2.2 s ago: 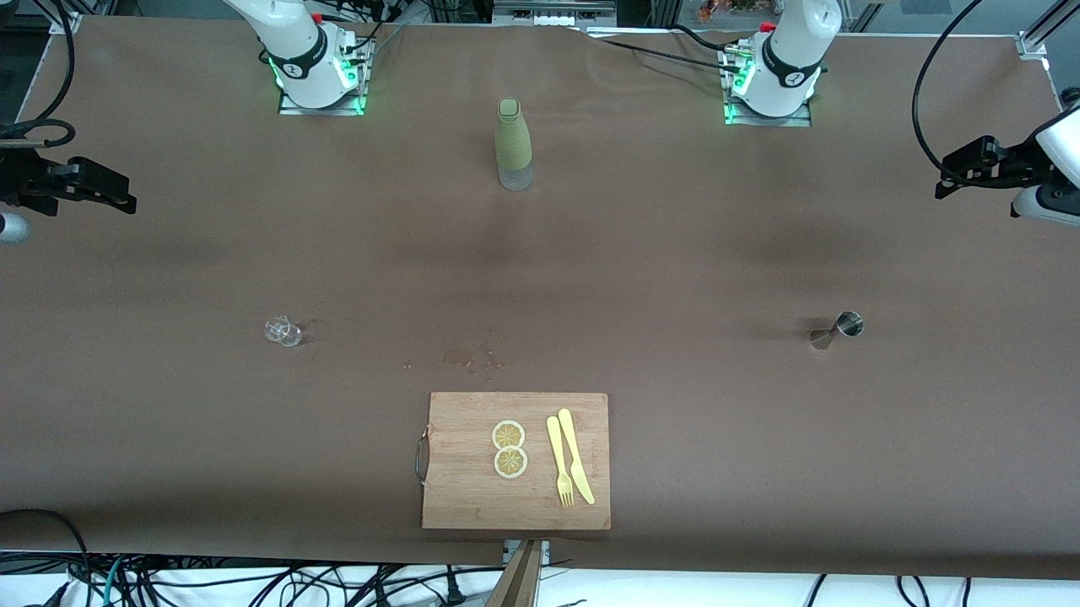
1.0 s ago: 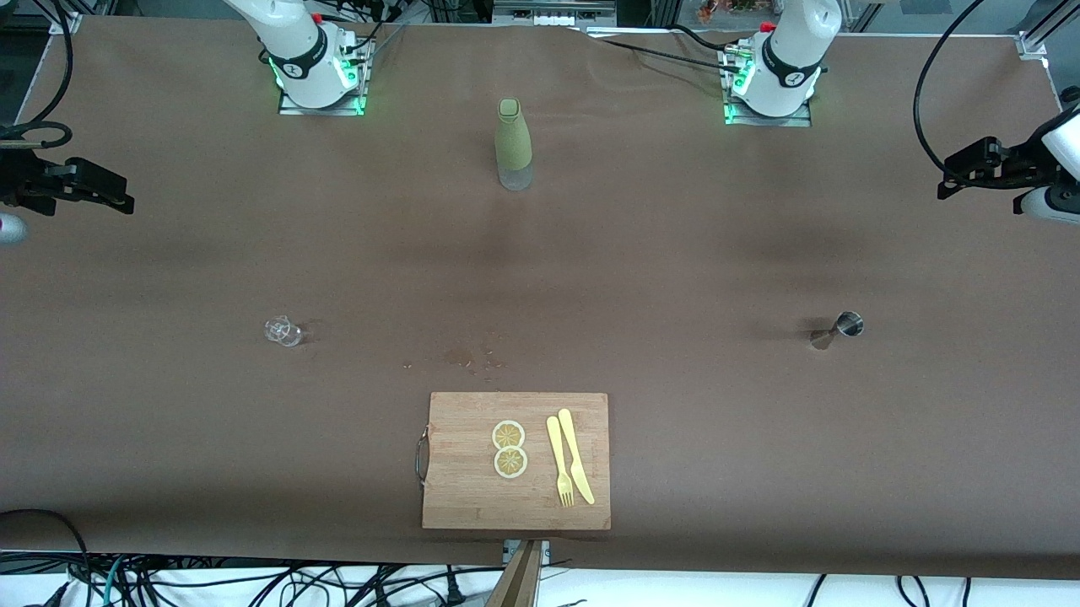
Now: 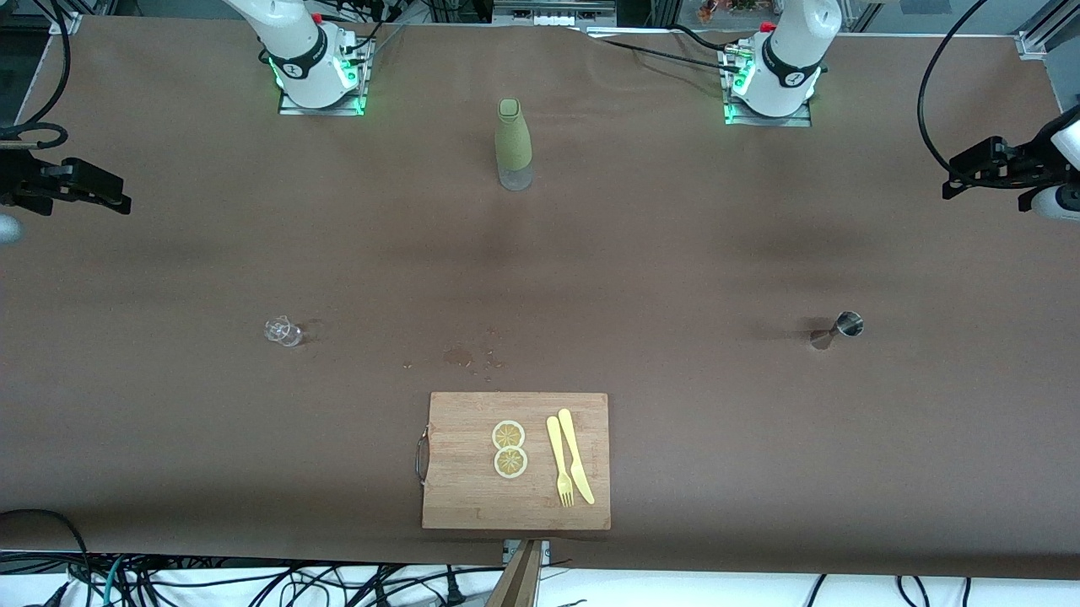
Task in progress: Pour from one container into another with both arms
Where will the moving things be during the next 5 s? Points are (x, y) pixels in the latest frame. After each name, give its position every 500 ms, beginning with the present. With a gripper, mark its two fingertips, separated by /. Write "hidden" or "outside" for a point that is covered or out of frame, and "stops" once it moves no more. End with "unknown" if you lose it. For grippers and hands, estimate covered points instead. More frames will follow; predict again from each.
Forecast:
robot's left gripper: (947, 191)/(1017, 201) (948, 190)/(1018, 201) (947, 190)/(1018, 200) (944, 190)/(1014, 200) (940, 190)/(1009, 201) (941, 190)/(1011, 200) (939, 190)/(1009, 200) (937, 202)/(1006, 211) (934, 236)/(999, 242) (942, 253)/(999, 274) (934, 273)/(973, 306)
robot's right gripper: (52, 208)/(124, 207) (51, 208)/(123, 207) (51, 209)/(123, 208) (50, 209)/(123, 208) (50, 209)/(123, 208) (56, 214)/(127, 213) (67, 231)/(135, 232) (68, 260)/(133, 247) (110, 313)/(155, 278) (176, 338)/(197, 293) (229, 349)/(241, 305)

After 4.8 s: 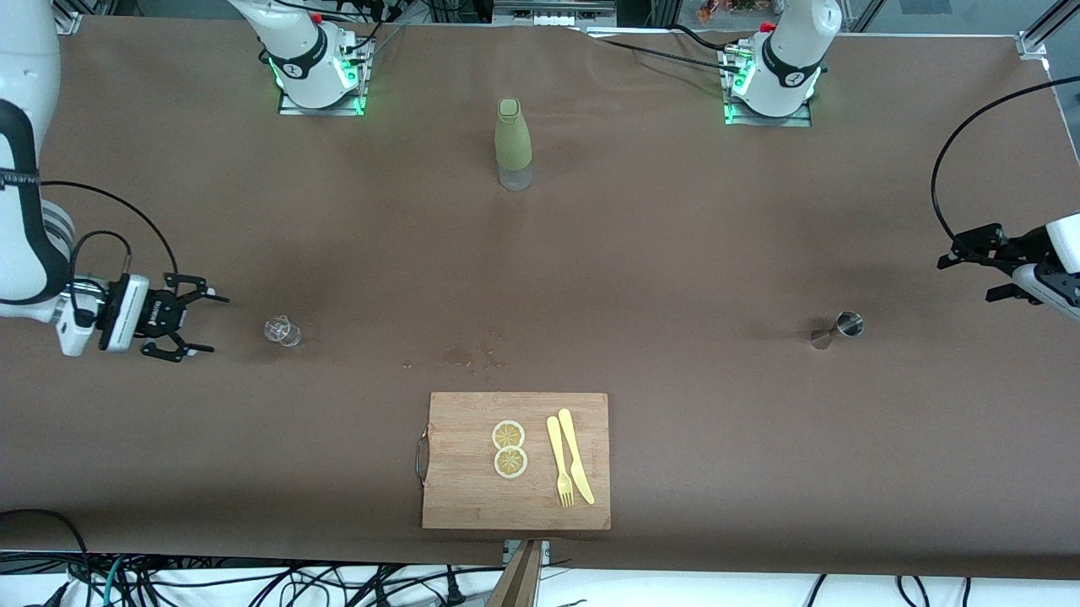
small clear glass cup: (283, 330) (283, 330) (283, 330) (283, 330) (283, 330) (283, 330) (283, 328) (284, 336) (313, 349) (335, 359) (342, 358)
robot's left gripper: (941, 263)/(986, 293) (919, 294)/(946, 332) (878, 312)/(894, 354) (844, 309)/(856, 352) (838, 311)/(851, 354) (828, 316)/(839, 355) (820, 317)/(830, 355) (822, 317)/(833, 355) (821, 321)/(830, 351) (820, 324)/(826, 347) (821, 327)/(825, 344)
robot's right gripper: (211, 347)/(225, 302) (250, 351)/(260, 307) (269, 348)/(277, 305) (283, 347)/(292, 305) (296, 349)/(305, 306) (304, 346)/(311, 309) (309, 340)/(313, 322) (309, 349)/(313, 336) (344, 359)/(346, 346) (363, 369)/(365, 355) (369, 368)/(371, 354)

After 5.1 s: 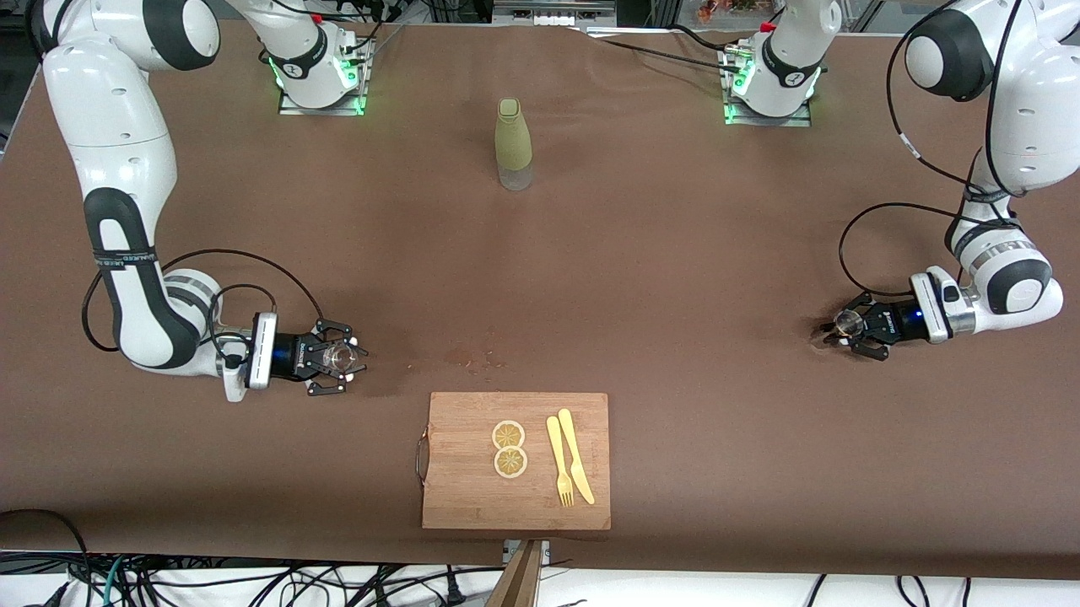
small clear glass cup: (344, 357) (360, 359) (362, 361) (364, 361) (400, 358) (415, 356) (425, 354) (433, 350) (439, 344) stops
metal jigger: (837, 329) (841, 330) (848, 342) (786, 347) (671, 350) (602, 351) (542, 351) (502, 351) (486, 353) (474, 354) (472, 352)
robot's left gripper: (821, 329)/(825, 341) (823, 330)/(826, 340) (846, 346)/(849, 357) (771, 346)/(772, 358) (662, 349)/(661, 360) (569, 342)/(568, 353) (526, 346)/(526, 357) (497, 352)/(499, 363) (479, 350)/(481, 361) stops
robot's right gripper: (372, 367)/(373, 353) (389, 365)/(390, 351) (391, 368)/(392, 354) (391, 369)/(392, 354) (426, 365)/(426, 350) (446, 368)/(447, 353) (444, 364)/(445, 349) (452, 353)/(453, 339) (456, 346)/(457, 332) stops

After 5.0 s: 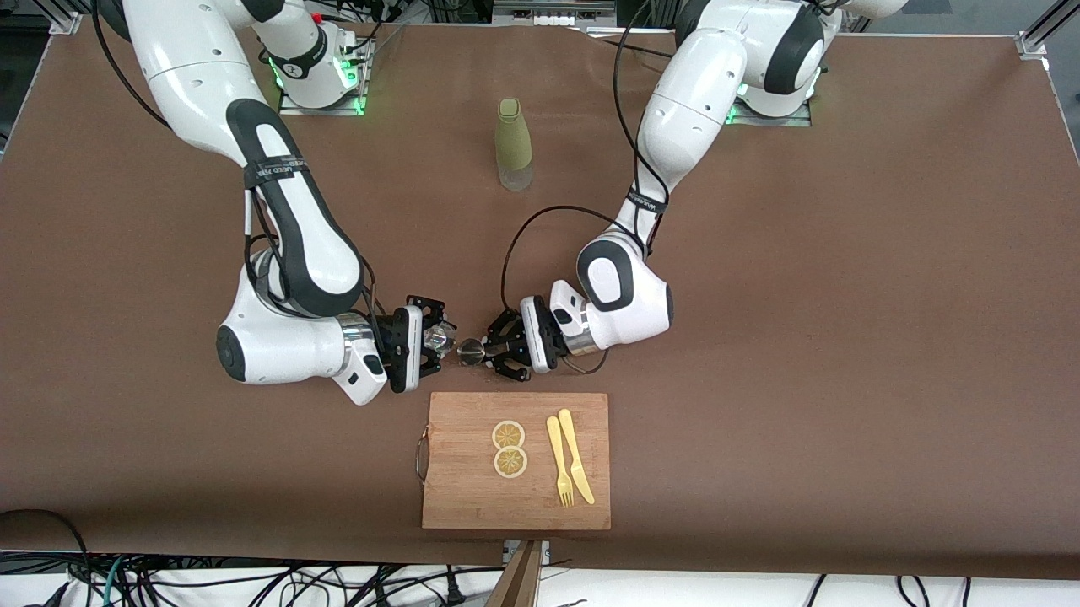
small clear glass cup: (439, 339) (446, 336) (448, 336) (449, 336) (450, 336) (448, 335) (448, 334) (451, 334) (453, 334) (444, 336) (417, 347)
metal jigger: (472, 352) (470, 350) (469, 349) (469, 349) (469, 349) (470, 350) (471, 351) (471, 350) (471, 349) (473, 350) (517, 357)
robot's left gripper: (471, 351)/(473, 361) (468, 348)/(470, 359) (467, 347)/(470, 358) (467, 347)/(470, 357) (467, 346)/(469, 357) (469, 348)/(471, 358) (468, 347)/(470, 358) (467, 346)/(469, 357) (468, 347)/(470, 358) (469, 348)/(471, 359) (499, 353)/(500, 365)
robot's right gripper: (455, 340)/(456, 326) (460, 336)/(461, 322) (456, 335)/(458, 321) (457, 332)/(459, 319) (452, 331)/(455, 318) (450, 333)/(453, 319) (450, 332)/(454, 319) (455, 329)/(459, 316) (454, 330)/(458, 316) (450, 333)/(453, 320) (433, 349)/(434, 336)

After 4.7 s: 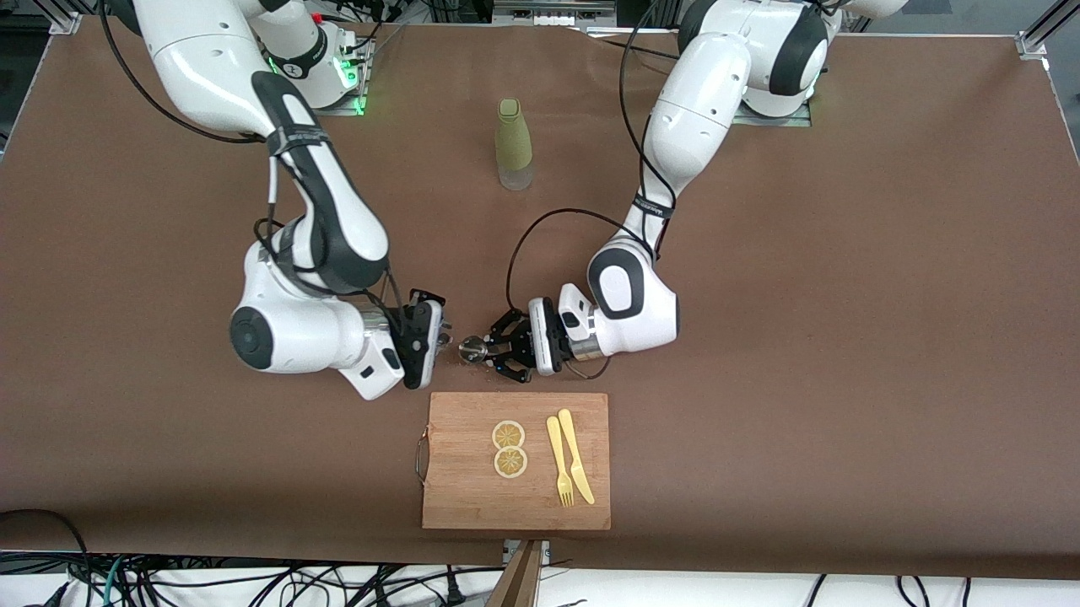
small clear glass cup: (439, 337) (404, 351) (365, 353) (330, 344) (308, 325) (297, 314) stops
metal jigger: (474, 351) (547, 357) (671, 335) (766, 321) (807, 319) (815, 322) stops
robot's left gripper: (472, 349)/(474, 360) (538, 354)/(537, 366) (656, 329)/(652, 339) (761, 311)/(758, 321) (793, 318)/(790, 327) (802, 320)/(800, 329) (808, 315)/(803, 336) (862, 328)/(863, 370) (938, 334)/(942, 381) (987, 298)/(998, 356) (998, 222)/(1049, 277)
robot's right gripper: (447, 338)/(449, 324) (423, 355)/(423, 341) (390, 362)/(389, 349) (354, 352)/(352, 339) (333, 329)/(332, 317) (325, 319)/(324, 308) (328, 319)/(327, 304) (296, 339)/(297, 300) (233, 348)/(235, 303) (168, 362)/(172, 313) (162, 364)/(178, 319)

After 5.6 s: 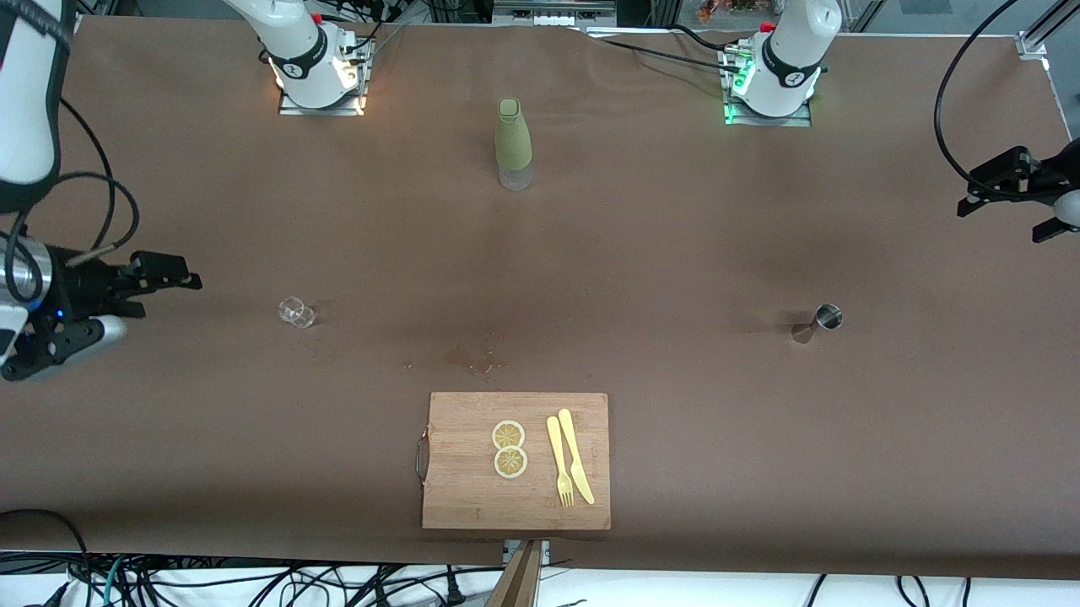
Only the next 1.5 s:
robot's right gripper: (143, 308)/(196, 282) (99, 219)/(162, 210) (39, 200)/(114, 197) (39, 193)/(114, 193)

